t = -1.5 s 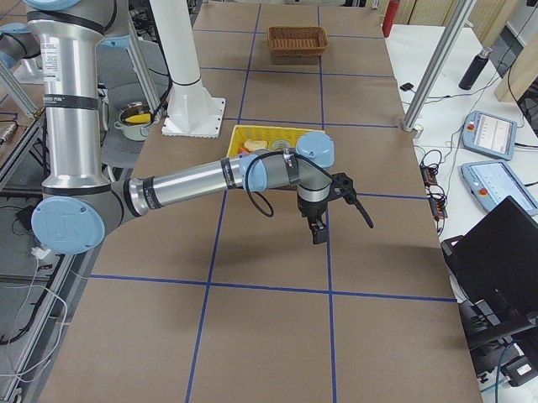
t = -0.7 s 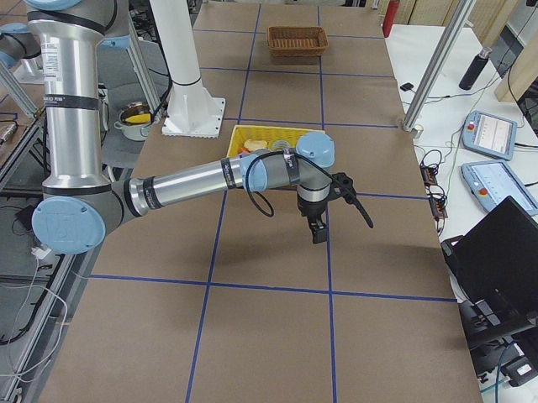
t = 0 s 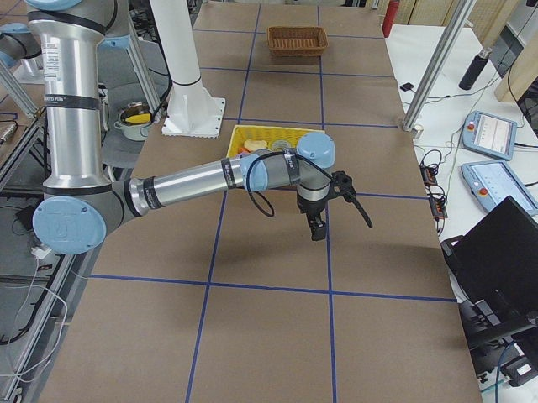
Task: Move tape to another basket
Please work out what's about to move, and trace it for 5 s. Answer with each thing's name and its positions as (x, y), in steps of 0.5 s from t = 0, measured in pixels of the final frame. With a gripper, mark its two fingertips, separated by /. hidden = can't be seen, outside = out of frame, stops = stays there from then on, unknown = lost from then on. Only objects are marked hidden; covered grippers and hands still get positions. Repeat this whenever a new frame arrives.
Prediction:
robot's right gripper: (304, 213)/(315, 238) (306, 210)/(317, 234) (307, 208)/(319, 231) (305, 202)/(320, 223) (309, 164)/(322, 182) (295, 138)/(307, 155) (285, 140)/(296, 154) (279, 148)/(290, 161) (281, 152)/(288, 161) (289, 151)/(292, 155) (300, 130)/(301, 134)

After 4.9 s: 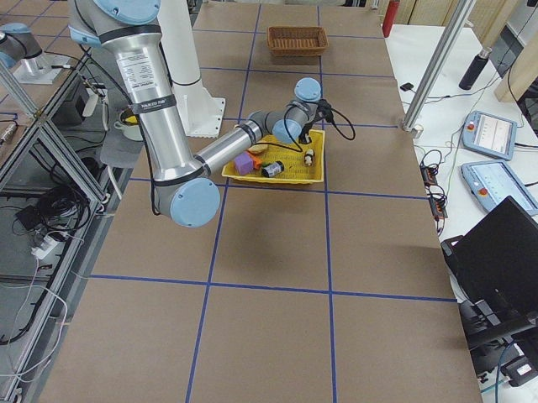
yellow tape roll: hidden hidden (293, 84) (293, 75) (291, 58) (289, 53) (288, 48) (289, 44) (288, 42) stops
robot's left gripper: outside/(294, 3) outside/(299, 3) (304, 6)/(304, 7) (307, 12)/(309, 11) (307, 17)/(309, 15) (308, 26)/(312, 21) (307, 33)/(313, 24) (302, 36)/(310, 22) (292, 38)/(300, 20) (284, 41)/(292, 23) (282, 41)/(290, 23)
robot's right gripper: (298, 138)/(300, 142) (296, 115)/(298, 120) (295, 103)/(296, 107) (297, 87)/(297, 92) (290, 70)/(290, 75) (288, 62)/(287, 67) (287, 58)/(286, 63) (288, 55)/(287, 60) (285, 55)/(284, 60) (284, 50)/(283, 54) (285, 51)/(284, 55)

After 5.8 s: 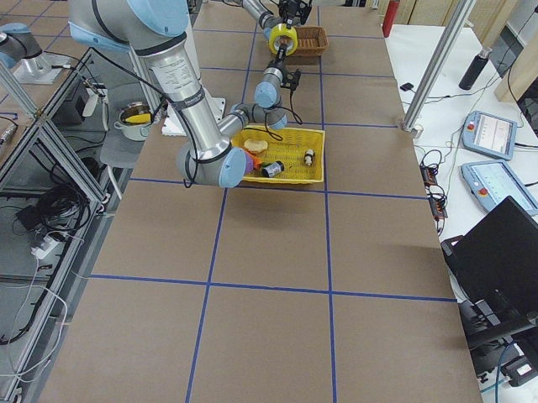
yellow tape roll: (283, 39) (290, 33) (297, 27) (302, 22) (305, 20) (307, 18) (304, 19) (299, 26) (294, 34) (293, 39) (294, 41)
robot's left gripper: (285, 35)/(286, 31) (284, 33)/(286, 28) (295, 25)/(297, 21) (303, 20)/(304, 16) (306, 23)/(306, 21) (305, 24)/(305, 23) (302, 26)/(302, 26) (294, 32)/(294, 33) (291, 43)/(291, 45) (292, 47)/(292, 49) (292, 44)/(292, 49)
robot's right gripper: (285, 46)/(281, 59) (284, 51)/(279, 69) (292, 61)/(290, 80) (300, 75)/(302, 96) (308, 94)/(313, 115) (313, 114)/(319, 134) (322, 133)/(331, 153) (329, 146)/(338, 166) (326, 157)/(332, 178) (323, 160)/(330, 181) (322, 156)/(328, 178)

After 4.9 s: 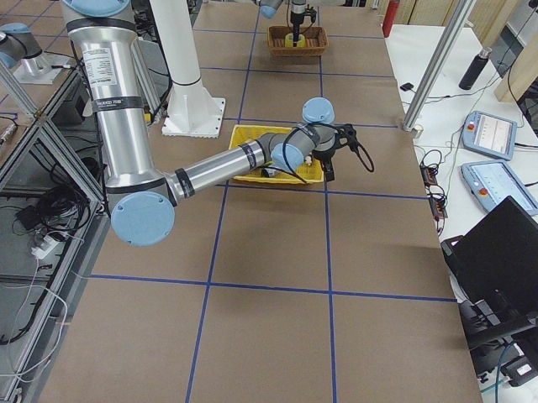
robot's left gripper: (292, 45)/(292, 50) (295, 37)/(295, 42) (302, 24)/(300, 29) (307, 13)/(303, 20) (308, 4)/(304, 11) outside/(301, 6) outside/(300, 5) outside outside outside outside/(294, 0)
robot's right gripper: (322, 157)/(328, 179) (322, 156)/(328, 177) (329, 166)/(335, 188) (323, 202)/(333, 226) (302, 234)/(310, 261) (298, 241)/(306, 269) (299, 234)/(306, 262) (293, 232)/(301, 261) (294, 237)/(303, 265) (299, 231)/(309, 258) (307, 226)/(315, 253)

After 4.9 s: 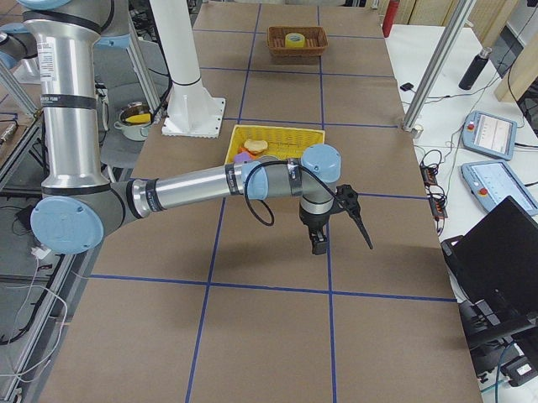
robot's right gripper: (307, 224)/(316, 251) (305, 230)/(313, 258) (301, 234)/(308, 262) stops

